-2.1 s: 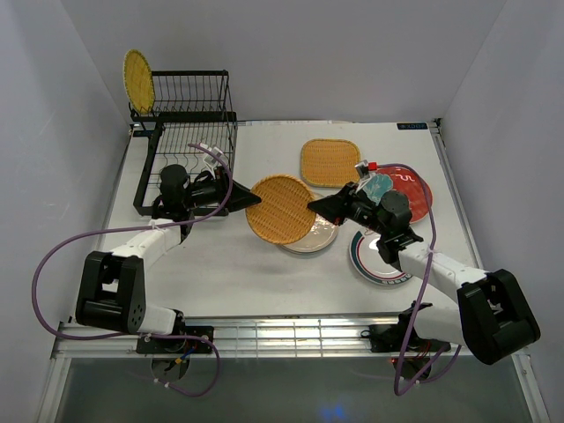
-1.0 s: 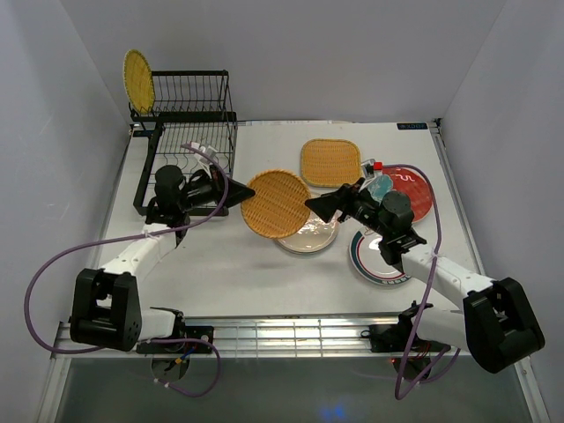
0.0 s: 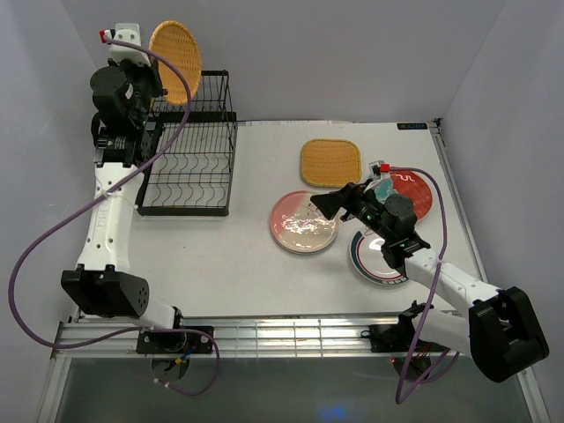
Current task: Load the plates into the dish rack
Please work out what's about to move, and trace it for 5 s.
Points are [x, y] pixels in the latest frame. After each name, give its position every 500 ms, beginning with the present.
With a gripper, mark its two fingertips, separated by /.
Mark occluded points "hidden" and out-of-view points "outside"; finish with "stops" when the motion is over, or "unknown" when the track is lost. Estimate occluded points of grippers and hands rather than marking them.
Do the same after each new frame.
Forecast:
round orange woven plate: [175, 63] [139, 68] [139, 58] [141, 65] [143, 72] [146, 80] [148, 82] [149, 83] stops
robot's left gripper: [151, 59]/[153, 59] [119, 60]/[121, 60] [119, 53]/[121, 53] [128, 65]/[130, 65] [124, 67]/[125, 67] [130, 74]/[131, 75] [130, 76]/[132, 76] [133, 78]/[135, 78] [124, 71]/[147, 74] [113, 63]/[146, 66] [106, 48]/[141, 51]

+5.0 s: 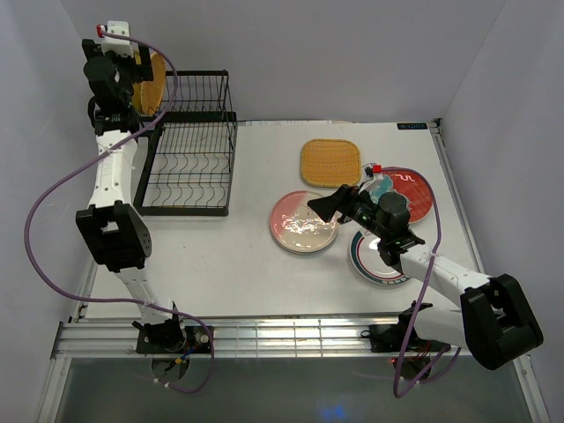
robot's left gripper: [107, 50]/[142, 53] [118, 59]/[147, 62] [110, 53]/[137, 54] [146, 49]/[146, 49] [163, 73]/[163, 73] [154, 69]/[156, 69] [143, 73]/[171, 75] [150, 74]/[178, 75] [216, 117]/[240, 122] [255, 168]/[275, 173] [256, 179]/[275, 184]
robot's right gripper: [309, 201]/[325, 198] [309, 201]/[325, 198] [309, 202]/[325, 200] [308, 203]/[324, 201] [308, 203]/[324, 201] [308, 203]/[324, 201] [308, 203]/[324, 201] [308, 203]/[324, 201] [308, 201]/[326, 201] [314, 198]/[336, 202] [318, 200]/[341, 207]

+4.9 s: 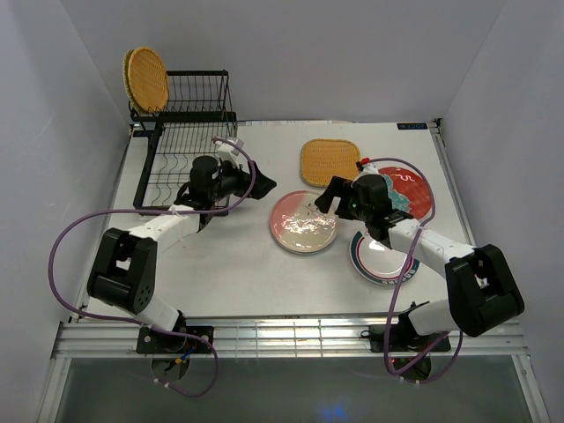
square orange woven plate: [330, 163] [330, 163] [330, 163] [330, 163] [330, 163] [327, 160] [322, 162] [323, 165] [324, 175] [318, 181] [310, 184]
robot's left gripper: [256, 178]/[275, 183] [252, 179]/[272, 183] [245, 176]/[267, 178] [242, 175]/[264, 176] [243, 175]/[264, 176] [243, 175]/[264, 176] [245, 176]/[266, 177] [247, 178]/[267, 178] [254, 183]/[271, 178] [263, 195]/[277, 188] [268, 193]/[280, 187]
robot's right gripper: [317, 201]/[340, 206] [329, 191]/[349, 206] [334, 186]/[350, 207] [334, 178]/[346, 200] [335, 170]/[341, 188] [337, 179]/[337, 181] [337, 175]/[338, 177] [339, 165]/[340, 167] [348, 177]/[349, 178] [343, 194]/[343, 195] [340, 191]/[340, 191]

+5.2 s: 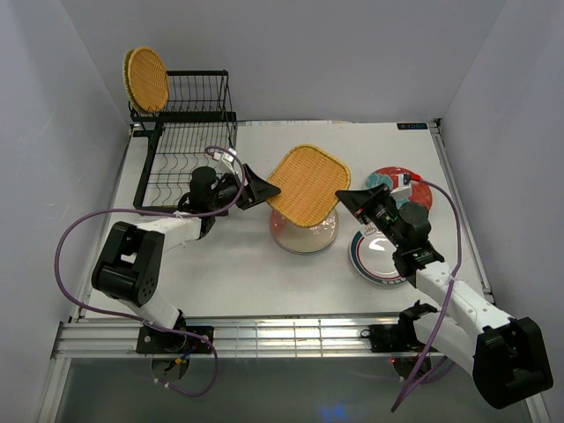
square orange woven plate: [308, 185] [303, 189] [301, 189] [301, 190] [299, 191] [285, 183] [264, 153] [221, 107] [177, 80] [131, 81] [137, 75]
robot's left gripper: [269, 196]/[280, 190] [272, 196]/[279, 191] [274, 194]/[277, 192] [273, 192]/[275, 191] [270, 190]/[271, 190] [256, 182]/[257, 182] [235, 151]/[237, 151] [192, 105]/[195, 106] [160, 75]/[164, 76] [106, 71]/[110, 70] [102, 56]/[105, 55]
robot's right gripper: [337, 191]/[338, 192] [331, 194]/[332, 194] [332, 193]/[332, 194] [333, 194]/[334, 196] [328, 192]/[336, 200] [324, 194]/[335, 203] [324, 194]/[335, 203] [324, 195]/[335, 204] [323, 196]/[334, 206] [320, 200]/[331, 209] [320, 200]/[330, 209]

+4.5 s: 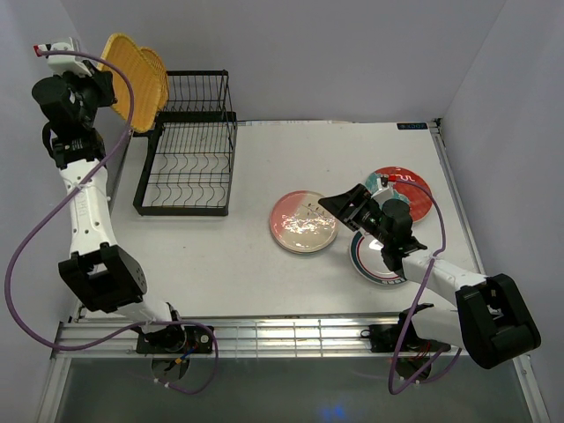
square orange woven plate: [130, 82] [137, 75] [145, 68] [147, 63] [142, 63] [143, 65] [148, 71] [151, 72] [154, 75] stops
robot's left gripper: [106, 71]/[109, 71] [101, 54]/[104, 54] [111, 50]/[115, 50] [125, 53]/[129, 53] [120, 51]/[124, 52] [121, 52]/[125, 52] [129, 59]/[132, 59] [133, 60]/[137, 61] [123, 54]/[143, 57] [116, 45]/[138, 48] [118, 46]/[140, 49]

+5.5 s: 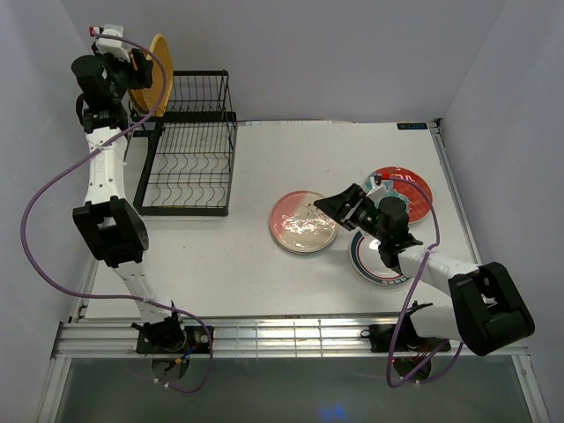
robot's left gripper: [127, 57]/[150, 61] [139, 73]/[141, 74] [134, 66]/[136, 66] [142, 63]/[143, 64] [143, 66]/[145, 66] [137, 64]/[154, 68] [129, 66]/[157, 71] [112, 58]/[144, 61] [107, 52]/[143, 52] [194, 103]/[220, 105] [233, 159]/[254, 162]

